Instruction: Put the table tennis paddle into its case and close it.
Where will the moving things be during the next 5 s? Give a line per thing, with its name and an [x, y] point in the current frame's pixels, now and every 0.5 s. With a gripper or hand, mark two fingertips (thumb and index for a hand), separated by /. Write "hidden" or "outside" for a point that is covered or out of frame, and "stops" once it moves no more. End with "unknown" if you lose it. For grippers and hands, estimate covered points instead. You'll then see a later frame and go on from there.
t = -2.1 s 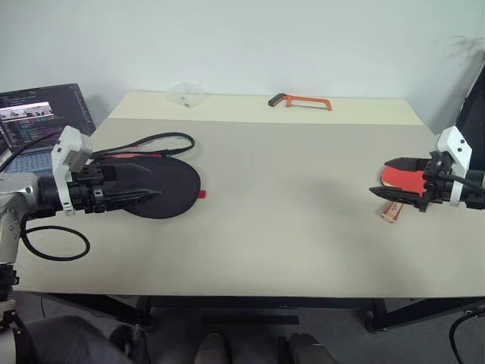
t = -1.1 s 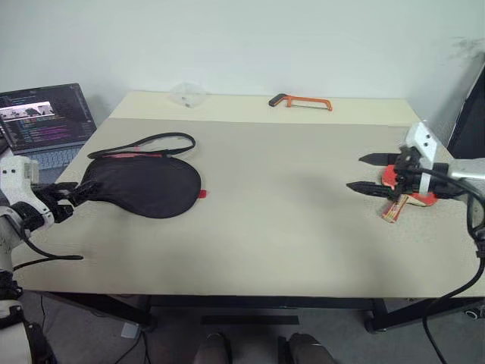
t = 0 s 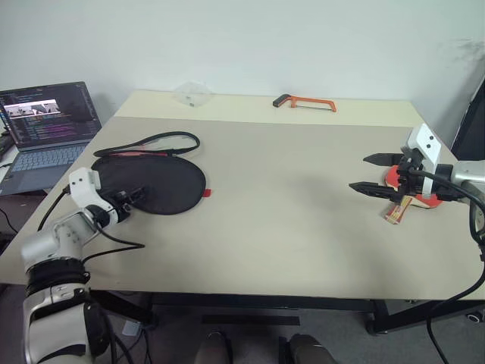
black and red paddle case: [151, 174] [164, 171] [203, 161] [226, 158] [238, 157] [232, 160] [232, 160] [232, 160] [232, 160] [234, 160] [246, 160]
white and grey plush keychain: hidden hidden hidden [193, 167] [208, 167] hidden hidden hidden hidden hidden hidden
left gripper: [144, 193]/[139, 190] [180, 190]/[176, 186] [236, 182]/[231, 178] [267, 180]/[261, 176] [279, 190]/[272, 185] [274, 193]/[265, 190] [236, 199]/[224, 196] [218, 191]/[209, 188] [214, 185]/[207, 182] [228, 188]/[222, 185] [249, 187]/[244, 184]
right gripper: [349, 185]/[362, 159] [350, 187]/[365, 161] [352, 184]/[368, 158] [355, 181]/[370, 155] [355, 177]/[371, 151] [354, 176]/[368, 150] [354, 177]/[368, 151] stops

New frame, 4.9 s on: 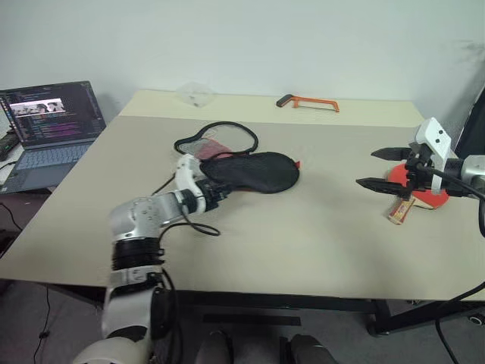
black and red paddle case: [239, 158] [266, 163] [271, 161] [271, 163] [268, 166] [268, 166] [268, 166] [268, 166] [283, 162] [288, 159] [290, 157]
white and grey plush keychain: hidden [220, 167] [226, 167] [227, 167] [223, 167] [223, 167] [223, 167] [223, 167] [223, 167] [226, 166] [230, 165]
left gripper: [235, 186]/[230, 183] [294, 189]/[288, 185] [307, 183]/[301, 177] [317, 177]/[311, 172] [316, 183]/[306, 178] [274, 182]/[265, 179] [233, 179]/[227, 176] [258, 190]/[252, 187] [276, 193]/[271, 189] [280, 191]/[275, 187] [278, 188]/[273, 184]
right gripper: [355, 180]/[371, 154] [355, 180]/[370, 153] [354, 178]/[369, 151] [353, 175]/[369, 148] [351, 174]/[367, 147] [349, 175]/[363, 147] stops

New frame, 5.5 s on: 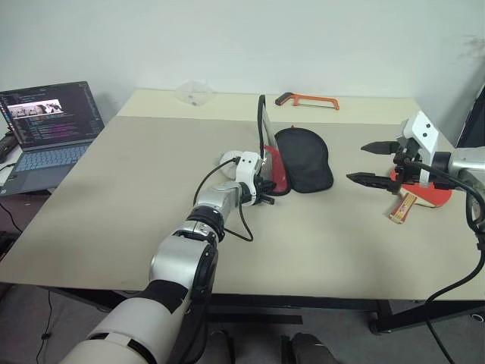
black and red paddle case: [291, 154] [302, 153] [311, 152] [302, 153] [288, 157] [277, 160] [273, 160] [268, 159] [278, 159] [290, 161] [293, 160]
white and grey plush keychain: [233, 165] [237, 164] [238, 164] [237, 164] [234, 163] [233, 163] [229, 163] [227, 163] [231, 163] [241, 158] [246, 155]
left gripper: [276, 186]/[271, 181] [297, 185]/[291, 180] [320, 186]/[312, 178] [304, 184]/[294, 176] [278, 186]/[264, 177] [255, 192]/[238, 181] [232, 195]/[216, 180] [234, 196]/[217, 180] [236, 196]/[220, 180] [241, 199]/[225, 183] [243, 201]/[227, 184]
right gripper: [346, 175]/[360, 148] [346, 176]/[361, 148] [346, 177]/[361, 149] [340, 172]/[353, 151] [330, 166]/[339, 154] [314, 165]/[322, 158] [306, 174]/[311, 169] [313, 178]/[316, 174] [323, 174]/[326, 170] [333, 174]/[336, 170] [336, 177]/[339, 173]
human hand: outside outside outside outside outside outside [0, 208]/[9, 213] [0, 209]/[14, 215] [0, 212]/[20, 221] [0, 221]/[13, 232] outside

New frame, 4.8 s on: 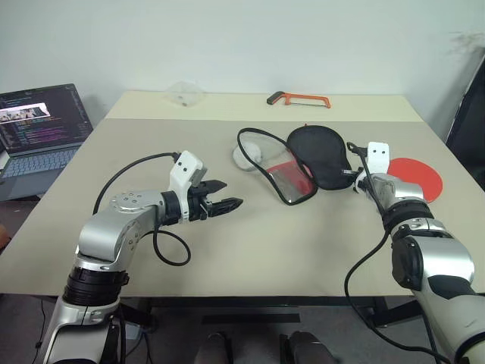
red table tennis paddle: [410, 188] [410, 188] [410, 188] [406, 186] [367, 122] [338, 137] [318, 144] [316, 142] [318, 146] [317, 151] [318, 153]
left gripper: [243, 201]/[227, 184] [239, 200]/[224, 183] [241, 199]/[226, 182] [242, 198]/[227, 181] [240, 198]/[224, 181] [241, 200]/[225, 184] [241, 202]/[225, 186] [241, 203]/[225, 186] [240, 202]/[223, 186] [241, 201]/[223, 185] [249, 192]/[232, 177]
right gripper: [339, 174]/[343, 171] [349, 169]/[356, 145] [378, 186]/[395, 178] [389, 193]/[399, 193] [358, 145]/[368, 144] [334, 159]/[343, 157] [317, 165]/[326, 163] [314, 164]/[323, 162] [316, 168]/[326, 166] [315, 170]/[328, 164] [319, 174]/[335, 161]
human hand: [0, 226]/[9, 238] outside outside outside outside outside outside outside [0, 147]/[40, 163] outside outside

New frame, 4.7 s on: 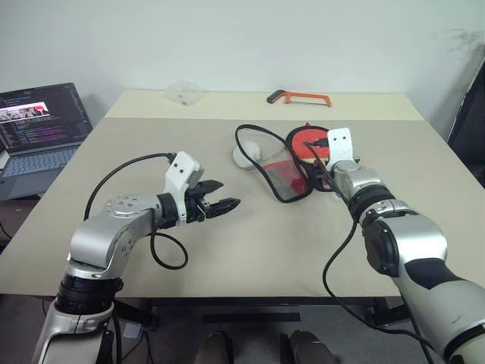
black and red paddle case: [296, 161] [296, 161] [298, 161] [301, 160] [305, 159] [313, 158] [319, 158] [322, 158] [311, 157] [306, 156] [302, 155]
red table tennis paddle: [317, 153] [318, 153] [320, 153] [323, 154] [327, 154] [327, 154] [325, 153] [322, 153] [311, 152] [306, 152] [302, 151]
white and grey plush keychain: [246, 155] [246, 155] [247, 155] [251, 155] [255, 155] [256, 155] [255, 155] [252, 155] [241, 156] stops
left gripper: [241, 200]/[224, 184] [255, 187]/[238, 173] [266, 180]/[250, 167] [276, 177]/[261, 164] [287, 174]/[271, 161] [278, 175]/[266, 161] [263, 186]/[252, 172] [244, 203]/[230, 184] [235, 219]/[219, 196] stops
right gripper: [314, 171]/[329, 164] [322, 176]/[340, 159] [321, 179]/[342, 158] [320, 179]/[343, 158] [318, 178]/[344, 158] [337, 170]/[356, 155] [346, 165]/[359, 156] [349, 164]/[357, 160] [325, 167]/[333, 160] [318, 168]/[324, 162] [311, 174]/[319, 162]

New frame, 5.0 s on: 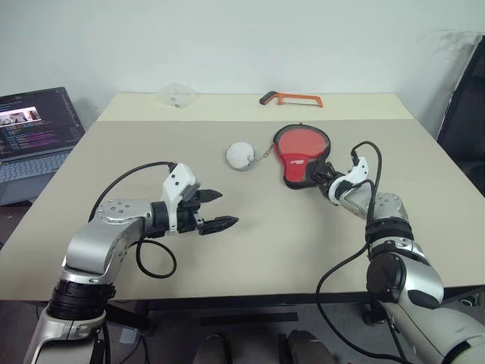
black and red paddle case: [302, 155] [293, 182] [283, 209] [275, 233] [276, 239] [276, 240] [284, 240] stops
red table tennis paddle: [302, 151] [292, 177] [283, 203] [275, 226] [275, 232] [275, 232] [283, 232] stops
white and grey plush keychain: [241, 156] [244, 159] [246, 161] [244, 171] [245, 175] [246, 175] [255, 175] [257, 174] [262, 170] [273, 160] [280, 157]
white VR controller: hidden hidden hidden hidden hidden hidden hidden hidden [24, 119] [101, 120] [145, 126]
left gripper: [239, 219]/[223, 195] [238, 221]/[223, 197] [237, 223]/[223, 199] [236, 223]/[222, 198] [236, 224]/[222, 199] [239, 197]/[221, 176] [259, 178]/[241, 160] [264, 184]/[251, 165] [264, 176]/[257, 166] [277, 168]/[271, 162] [283, 161]/[275, 158]
right gripper: [311, 174]/[319, 162] [303, 209]/[308, 197] [294, 243]/[297, 232] [285, 278]/[286, 270] [291, 274]/[294, 266] [286, 224]/[299, 205] [262, 217]/[281, 202] [257, 218]/[277, 205] [263, 222]/[280, 211] [252, 239]/[269, 225] [247, 255]/[264, 241]
human hand: outside outside outside outside outside outside outside outside [35, 116]/[20, 100] [119, 130]/[108, 99] [160, 144]/[158, 111]

